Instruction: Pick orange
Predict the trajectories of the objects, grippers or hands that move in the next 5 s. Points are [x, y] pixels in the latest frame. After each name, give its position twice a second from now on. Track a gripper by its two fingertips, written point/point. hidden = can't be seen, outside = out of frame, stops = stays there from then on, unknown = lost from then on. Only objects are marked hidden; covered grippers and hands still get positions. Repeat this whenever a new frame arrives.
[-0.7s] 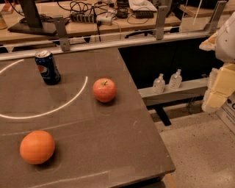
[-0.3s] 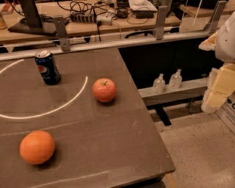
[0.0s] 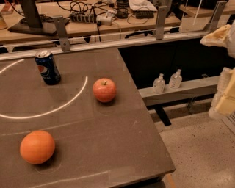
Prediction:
robot gripper: [201, 42]/[213, 116] [184, 51]/[213, 155] [165, 62]/[195, 165] [145, 72]/[167, 162] [126, 75]/[144, 153] [107, 72]/[123, 151] [92, 76]/[102, 153] [80, 80]/[86, 156] [67, 83]/[74, 156] [51, 90]/[59, 159] [40, 101]/[47, 164]

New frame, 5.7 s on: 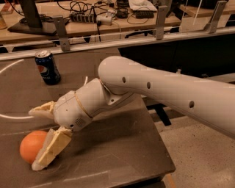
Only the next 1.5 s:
orange: [37, 147] [35, 146] [31, 131] [28, 116]
robot gripper: [30, 113]/[35, 168] [24, 126]/[26, 163] [19, 115]/[20, 147] [17, 99]/[16, 133]

